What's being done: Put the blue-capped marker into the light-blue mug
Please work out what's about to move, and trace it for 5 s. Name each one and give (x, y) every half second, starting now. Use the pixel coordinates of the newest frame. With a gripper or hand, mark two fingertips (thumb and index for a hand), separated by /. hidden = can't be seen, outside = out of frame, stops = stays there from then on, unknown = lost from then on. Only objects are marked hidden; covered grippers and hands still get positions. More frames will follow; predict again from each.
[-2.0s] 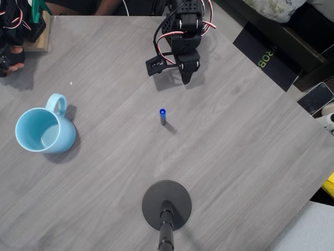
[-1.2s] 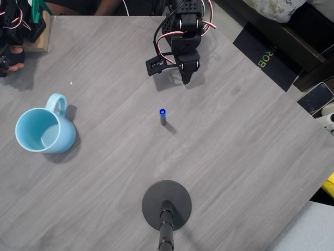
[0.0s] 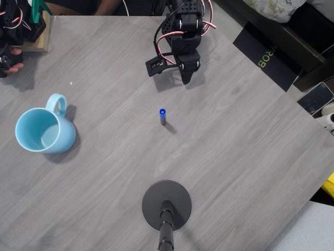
human hand on the left: (20, 51)/(22, 65) (20, 51)/(22, 64) (15, 55)/(15, 67) outside outside outside outside outside outside outside outside
gripper: (184, 84)/(184, 84) (184, 84)/(184, 84) (183, 84)/(183, 84) (177, 84)/(177, 84) (153, 99)/(156, 100) (157, 103)/(169, 106) (159, 103)/(179, 108) (155, 100)/(176, 106) (150, 111)/(172, 117) (154, 117)/(175, 123) (153, 125)/(172, 130)

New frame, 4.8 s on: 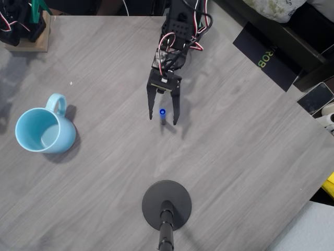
blue-capped marker: (163, 117) (162, 116) (163, 113) (164, 110) (163, 109) (161, 109) (157, 110) (153, 116) (147, 149) (141, 149) (133, 147)
human hand on the right: outside outside outside outside outside outside (63, 30)/(70, 46) (64, 51)/(75, 67) (57, 60)/(69, 79) (44, 59)/(56, 77) (45, 63)/(55, 78)
gripper: (151, 121)/(172, 127) (157, 130)/(157, 130) (155, 132)/(155, 132) (158, 129)/(173, 132) (152, 126)/(168, 131) (149, 128)/(165, 132) (146, 129)/(162, 134) (143, 130)/(160, 135) (148, 126)/(162, 130) (145, 127)/(155, 133) (141, 138)/(153, 148)

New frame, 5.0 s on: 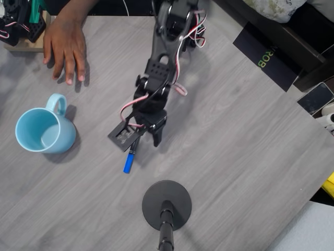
blue-capped marker: (133, 147) (127, 145) (127, 145) (122, 143) (106, 142) (39, 112) (2, 99) (10, 106) (33, 107) (69, 101) (110, 50)
gripper: (141, 138)/(153, 148) (123, 139)/(134, 150) (121, 140)/(132, 150) (120, 142)/(123, 144) (112, 144)/(115, 147) (21, 99)/(26, 103) outside outside (33, 105)/(36, 109) (71, 100)/(74, 104) (113, 54)/(118, 56)

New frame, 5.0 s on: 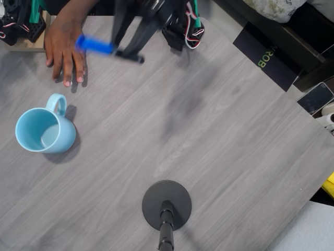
blue-capped marker: (110, 50) (123, 13) (138, 7) (142, 4) (94, 21) (46, 71) (33, 100) (27, 112) (20, 121) (22, 127) (31, 134)
human hand on the right: (49, 65)/(55, 79) (49, 65)/(55, 79) (39, 48)/(44, 64) (12, 26)/(14, 27) (0, 13)/(0, 9) outside outside outside outside outside outside
gripper: (113, 54)/(118, 56) (118, 2)/(126, 5) (127, 0)/(134, 3) outside outside (38, 78)/(42, 82) (28, 102)/(32, 106) (22, 113)/(25, 117) (16, 121)/(19, 125) (17, 128)/(20, 131) (19, 130)/(23, 135)

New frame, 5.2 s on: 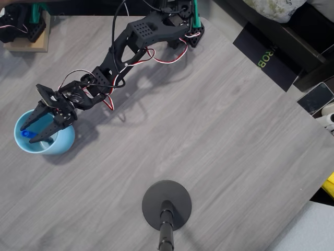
blue-capped marker: (37, 137) (31, 136) (29, 139) (29, 141) (30, 142) (30, 142) (30, 142) (30, 142) (30, 142) (30, 142) (42, 131)
light-blue mug: (44, 128) (44, 128) (44, 128) (44, 128) (44, 128) (44, 128) (44, 128) (44, 128) (44, 128) (44, 128) (53, 121)
human hand on the left: outside outside outside outside outside outside (15, 61)/(11, 77) (20, 58)/(16, 74) (20, 51)/(17, 68) outside outside
human hand on the right: outside outside outside (1, 4)/(5, 10) (4, 1)/(13, 4) (15, 3)/(25, 8) (20, 7)/(30, 14) (19, 3)/(30, 17) (41, 5)/(52, 15) (44, 88)/(67, 102) (58, 94)/(68, 105)
gripper: (19, 131)/(27, 140) (20, 131)/(27, 141) (27, 129)/(33, 136) (72, 98)/(72, 98) (146, 96)/(146, 96) (171, 93)/(171, 93) (180, 96)/(180, 96) (182, 94)/(182, 94) (179, 87)/(179, 87) (179, 84)/(179, 84) (179, 84)/(179, 84)

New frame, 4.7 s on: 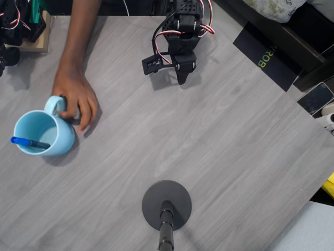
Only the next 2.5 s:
blue-capped marker: (30, 143) (51, 123) (72, 104) (82, 96) stops
light-blue mug: (44, 129) (59, 116) (75, 103) (82, 98) stops
human hand on the right: (53, 101)/(61, 113) (61, 90)/(74, 100) (69, 79)/(87, 86) (78, 45)/(93, 50) (86, 1)/(91, 7) outside

